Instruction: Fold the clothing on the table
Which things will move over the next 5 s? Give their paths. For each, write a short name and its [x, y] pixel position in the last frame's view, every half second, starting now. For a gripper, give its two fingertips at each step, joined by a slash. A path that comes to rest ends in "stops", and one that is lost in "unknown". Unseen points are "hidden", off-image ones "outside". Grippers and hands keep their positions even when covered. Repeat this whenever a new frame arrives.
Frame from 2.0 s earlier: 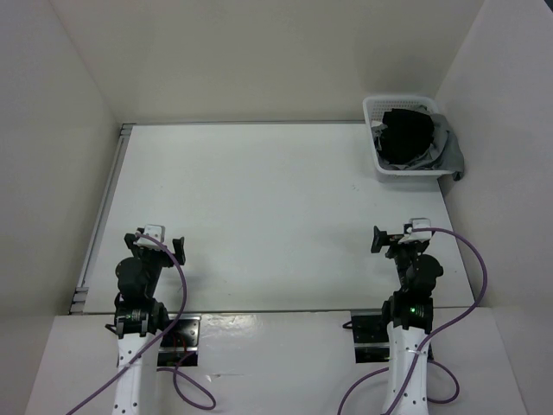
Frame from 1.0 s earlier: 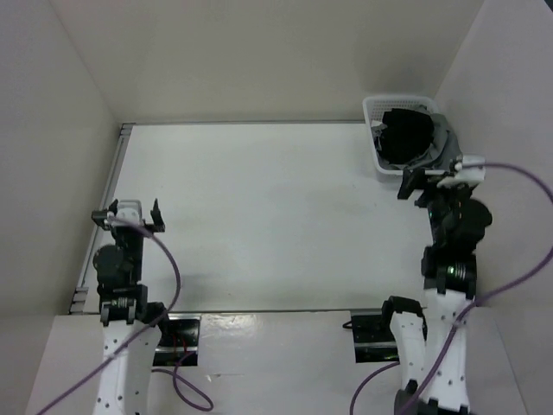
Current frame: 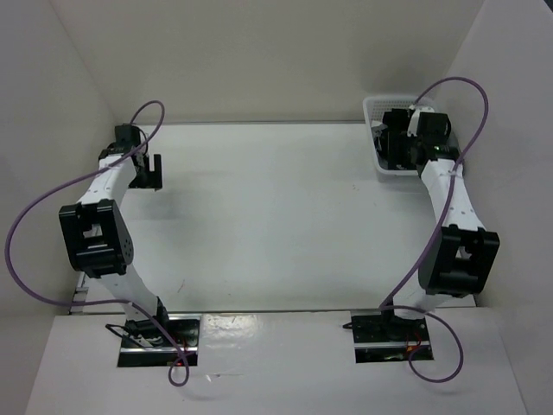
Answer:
black garment: [406, 136] [404, 137] [403, 134] [398, 89] [387, 97] [415, 104] [433, 80] [403, 93] [378, 112] stops
gray garment: [429, 150] [429, 150] [429, 150] [414, 137] [400, 146] [408, 149] [414, 136] [411, 138] [409, 145] stops
robot's left gripper: [125, 190]/[154, 189] [125, 186]/[156, 185] [121, 190]/[152, 190] [130, 190]/[159, 191] [133, 185]/[162, 185] [133, 188]/[162, 188] [133, 188]/[162, 188] [132, 189]/[162, 190] [135, 196]/[163, 196] [126, 203]/[156, 203] [114, 210]/[146, 207]
robot's right gripper: [395, 162]/[425, 161] [389, 152]/[417, 150] [406, 153]/[406, 153] [408, 106]/[409, 106] [386, 103]/[388, 102] [440, 117]/[442, 117] [452, 88]/[454, 88] [397, 98]/[427, 93] [388, 131]/[418, 122] [359, 122]/[385, 115] [347, 98]/[373, 91]

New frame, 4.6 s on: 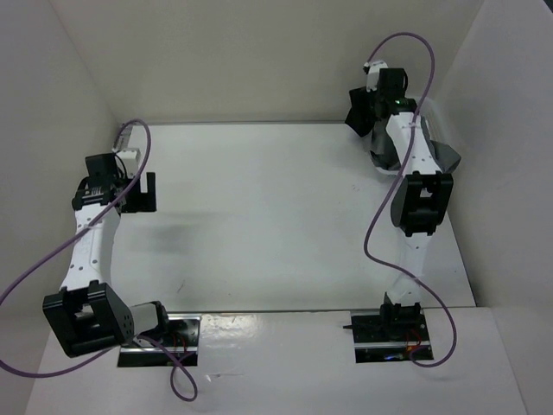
black garment: [378, 112] [378, 112] [378, 112] [378, 112] [378, 112] [378, 112] [378, 107] [399, 91] [316, 112] [264, 169] [257, 181]
robot's left gripper: [123, 204]/[154, 204] [114, 211]/[146, 208] [114, 213]/[146, 210] [113, 213]/[144, 210] [113, 214]/[144, 211] [113, 215]/[145, 212] [113, 215]/[145, 212] [115, 215]/[146, 212] [114, 212]/[146, 209] [115, 212]/[146, 209] [154, 191]/[177, 194]
robot's right gripper: [357, 117]/[383, 110] [346, 99]/[372, 92] [338, 119]/[362, 112] [348, 115]/[373, 108] [351, 121]/[375, 115] [362, 119]/[362, 119] [366, 112]/[366, 112] [425, 71]/[425, 71] [332, 76]/[332, 76] [326, 98]/[349, 82] [320, 163]/[339, 154]

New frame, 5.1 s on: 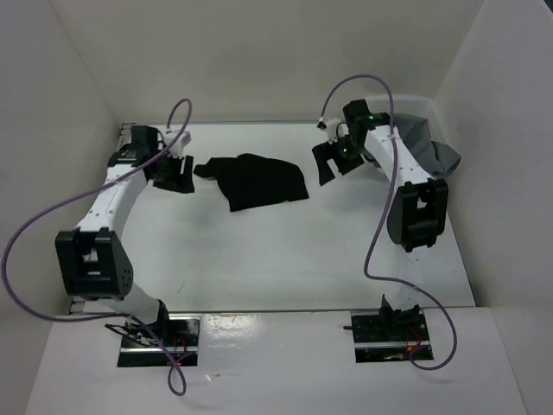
black garment: [257, 181] [257, 181] [257, 181] [257, 181] [257, 181] [257, 181] [257, 181] [258, 181] [261, 180] [267, 165] [272, 166]
robot's left gripper: [178, 187]/[194, 190] [217, 216]/[228, 214] [225, 211]/[234, 207] [233, 208]/[235, 207] [234, 209]/[234, 209] [233, 209]/[233, 209] [233, 209]/[233, 209] [233, 209]/[233, 209] [234, 209]/[234, 209] [238, 162]/[238, 162] [230, 152]/[230, 152]
robot's right gripper: [321, 183]/[341, 174] [331, 180]/[354, 168] [331, 180]/[355, 169] [331, 180]/[355, 169] [320, 184]/[342, 176] [309, 188]/[325, 184] [303, 197]/[317, 194] [298, 194]/[308, 191] [300, 195]/[300, 195] [306, 149]/[306, 149] [320, 127]/[320, 127]

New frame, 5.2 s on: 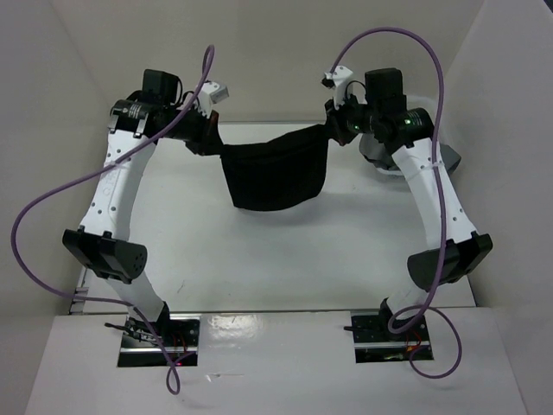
black garment: [275, 170] [276, 159] [268, 132] [267, 195] [263, 217] [264, 225] [264, 225] [264, 225] [265, 225] [268, 226] [270, 227]
robot's left gripper: [227, 152]/[227, 152] [236, 131]/[236, 131] [228, 119]/[228, 119] [222, 224]/[222, 224] [229, 237]/[231, 240] [216, 224]/[229, 236] [170, 206]/[193, 213] [161, 207]/[185, 213] stops
robot's right gripper: [322, 131]/[322, 131] [315, 115]/[315, 115] [322, 109]/[322, 109] [312, 201]/[312, 201] [298, 244]/[301, 236] [300, 247]/[306, 233] [280, 229]/[293, 213] [297, 244]/[309, 227] [298, 246]/[310, 229] [297, 250]/[310, 232] [315, 255]/[329, 237]

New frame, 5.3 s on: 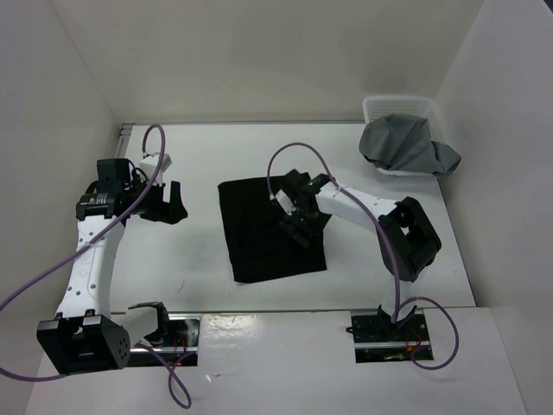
robot's left gripper: [163, 208]/[187, 213] [180, 198]/[193, 200] [208, 200]/[217, 198] [210, 192]/[217, 190] [213, 191]/[219, 189] [219, 187]/[225, 186] [226, 190]/[227, 190] [222, 189]/[222, 189] [220, 186]/[220, 186] [225, 190]/[225, 190] [227, 191]/[227, 191]
robot's right gripper: [307, 246]/[321, 228] [308, 193]/[323, 182] [314, 187]/[330, 179] [307, 177]/[322, 169] [307, 176]/[322, 168] [306, 172]/[321, 164] [306, 172]/[321, 165] [303, 179]/[317, 173] [300, 177]/[312, 172] [298, 176]/[309, 172] [295, 177]/[306, 173]

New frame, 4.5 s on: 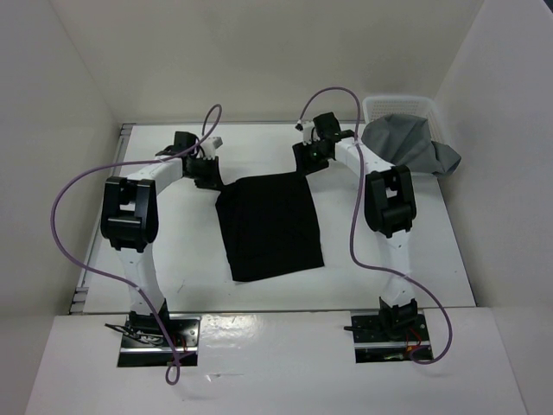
black garment: [270, 226] [270, 226] [270, 226] [270, 225] [270, 221] [266, 195] [269, 195] [267, 205] [265, 217] [264, 222] [263, 226]
robot's left gripper: [225, 190]/[225, 190] [227, 191]/[227, 191] [227, 191]/[227, 191] [229, 195]/[229, 195] [227, 172]/[227, 172] [226, 155]/[226, 155] [224, 158]/[224, 158] [220, 175]/[220, 175] [216, 192]/[216, 192] [212, 207]/[212, 207] [209, 216]/[209, 216]
robot's right gripper: [298, 176]/[309, 172] [295, 176]/[306, 173] [295, 175]/[304, 171] [297, 174]/[299, 173] [301, 173]/[301, 173] [311, 149]/[311, 149] [317, 146]/[317, 146] [315, 165]/[315, 165] [305, 189]/[305, 189] [310, 202]/[310, 202] [312, 210]/[312, 210]

